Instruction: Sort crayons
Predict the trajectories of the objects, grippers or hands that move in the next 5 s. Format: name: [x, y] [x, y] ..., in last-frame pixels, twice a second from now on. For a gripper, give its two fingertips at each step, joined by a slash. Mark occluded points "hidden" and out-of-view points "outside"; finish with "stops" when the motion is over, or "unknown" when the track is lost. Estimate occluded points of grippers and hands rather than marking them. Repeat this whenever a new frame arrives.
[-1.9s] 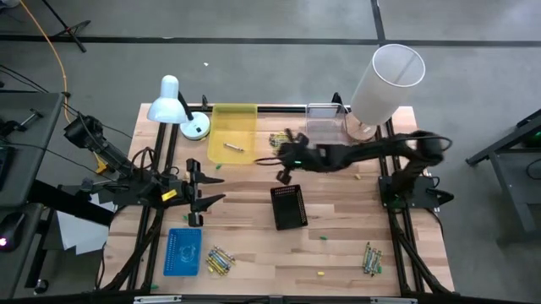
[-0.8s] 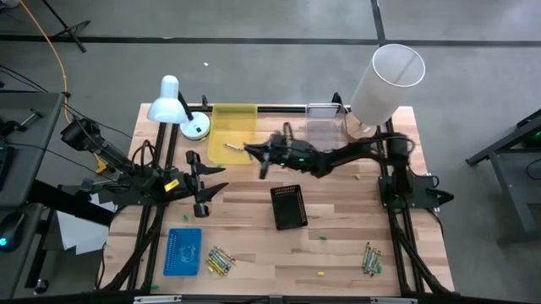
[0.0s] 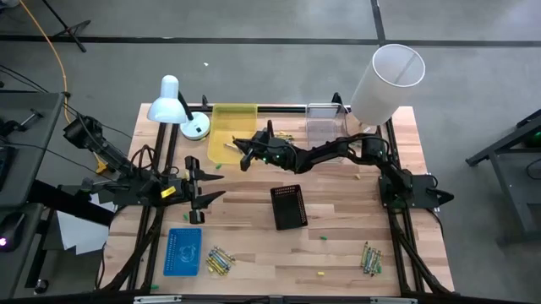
yellow crayon: [235, 142] [267, 143] [298, 144] [318, 101] [322, 83] [292, 112] [255, 133] [235, 141] [233, 142] [229, 136] [225, 130]
robot's left gripper: [224, 178]/[225, 191] [223, 183]/[225, 196] [225, 159]/[230, 170] [219, 106]/[227, 114] [198, 92]/[209, 96] [208, 98]/[218, 104] [232, 130]/[237, 138] [232, 159]/[234, 169] [231, 157]/[235, 167] [233, 161]/[236, 173] [243, 206]/[241, 217]
robot's right gripper: [235, 140]/[235, 140] [252, 151]/[252, 151] [297, 139]/[298, 139] [317, 97]/[317, 97] [320, 83]/[320, 83] [297, 112]/[297, 112] [252, 127]/[252, 127] [233, 132]/[235, 131] [238, 136]/[240, 127] [292, 168]/[296, 156] [311, 187]/[312, 174]

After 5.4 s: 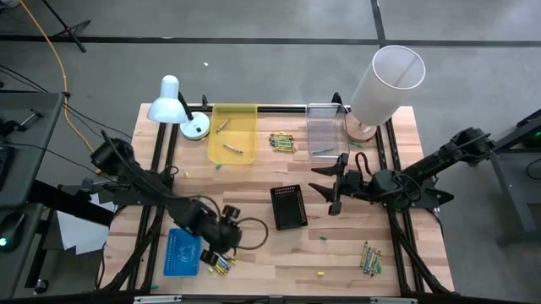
yellow crayon: [224, 253] hidden hidden hidden [238, 235] [264, 191] [256, 173] [255, 170] [247, 146] [239, 141] [242, 144]
robot's left gripper: [236, 237]/[232, 247] [230, 244]/[225, 253] [230, 244]/[225, 252] [229, 242]/[229, 243] [243, 212]/[243, 212] [265, 185]/[265, 185] [258, 175]/[258, 175] [258, 176]/[258, 176] [247, 148]/[247, 148] [235, 140]/[235, 140] [235, 140]/[238, 142]
robot's right gripper: [309, 183]/[311, 170] [308, 182]/[311, 170] [308, 181]/[311, 168] [308, 181]/[311, 169] [308, 181]/[311, 169] [306, 185]/[309, 172] [286, 170]/[289, 159] [274, 172]/[276, 161] stops

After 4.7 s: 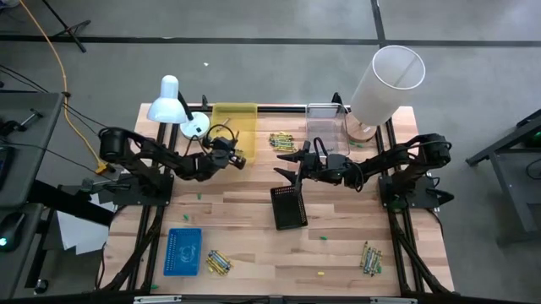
yellow crayon: [236, 139] [245, 147] [252, 149] stops
robot's left gripper: [236, 140]/[236, 140] [235, 139]/[240, 143] [251, 158]/[253, 168] [250, 172]/[250, 183] [250, 173]/[250, 184] [250, 172]/[250, 183] [250, 167]/[251, 178] [250, 171]/[250, 182] [249, 174]/[249, 185] [249, 174]/[249, 185] [245, 158]/[249, 169]
robot's right gripper: [274, 168]/[277, 157] [274, 168]/[277, 157] [274, 169]/[276, 158] [276, 173]/[277, 161] [299, 201]/[300, 189] [320, 222]/[322, 209] [284, 158]/[289, 148] [281, 137]/[285, 129] [278, 140]/[281, 132] [279, 139]/[281, 134] [280, 133]/[281, 128]

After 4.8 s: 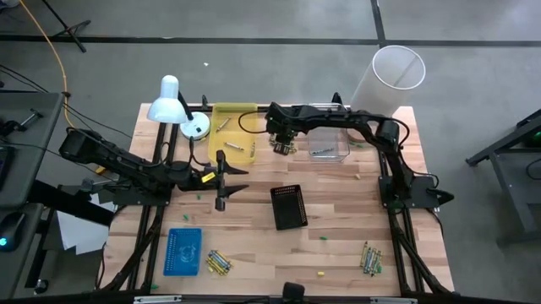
yellow crayon: [281, 140] [281, 141] [281, 141] [281, 141] [281, 141] [281, 141] [281, 145] [281, 154] stops
green crayon: [282, 144] [282, 144] [282, 144] [282, 144] [282, 144] [282, 144] [281, 149] [281, 157] stops
yellow crayon: [284, 147] [284, 147] [284, 147] [284, 147] [284, 147] [284, 147] [284, 152] [284, 161] [284, 163] stops
yellow crayon: [284, 150] [284, 150] [284, 150] [284, 150] [284, 150] [284, 150] [283, 156] [283, 165] [283, 168] [282, 171] [281, 173]
robot's left gripper: [249, 173]/[249, 184] [241, 146]/[246, 156] [245, 156]/[249, 166] stops
robot's right gripper: [279, 138]/[281, 133] [278, 124]/[279, 119] [282, 137]/[284, 132] [280, 140]/[282, 136] [282, 144]/[284, 140] [281, 139]/[283, 135] [281, 143]/[283, 139] [279, 148]/[281, 143] [274, 151]/[275, 147] stops

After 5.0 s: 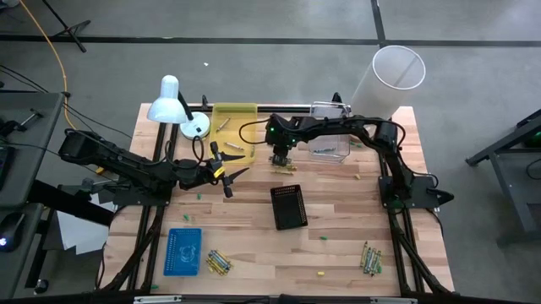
yellow crayon: [280, 157] [280, 157] [280, 157] [280, 157] [275, 152] [256, 146] [238, 141] [229, 136] [233, 141] [234, 144] [234, 146]
robot's left gripper: [246, 157]/[249, 168] [246, 157]/[249, 168] [246, 157]/[249, 168] [244, 156]/[247, 167] [223, 158]/[225, 169] [223, 168]/[224, 179] [222, 169]/[223, 179] [220, 162]/[223, 173] stops
robot's right gripper: [274, 152]/[275, 148] [273, 149]/[274, 144] [275, 150]/[276, 146] [277, 150]/[277, 149] [271, 146]/[271, 145] [253, 146]/[253, 146] [237, 134]/[237, 134] [229, 136]/[229, 136] [231, 139]/[231, 139] [232, 139]/[236, 132] [273, 147]/[277, 137]

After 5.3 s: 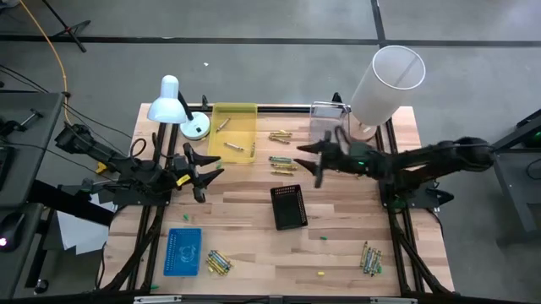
yellow crayon: [221, 259] [221, 259] [221, 259] hidden hidden hidden hidden [224, 250] [224, 249] [231, 237] [256, 193]
robot's left gripper: [221, 158]/[224, 168] [237, 161]/[240, 172] [249, 201]/[246, 213] [238, 243]/[232, 252] [230, 251]/[224, 260] [226, 247]/[220, 256] [229, 244]/[224, 253] [233, 241]/[231, 243] [238, 239]/[237, 241] [234, 231]/[234, 231] [267, 180]/[267, 180]

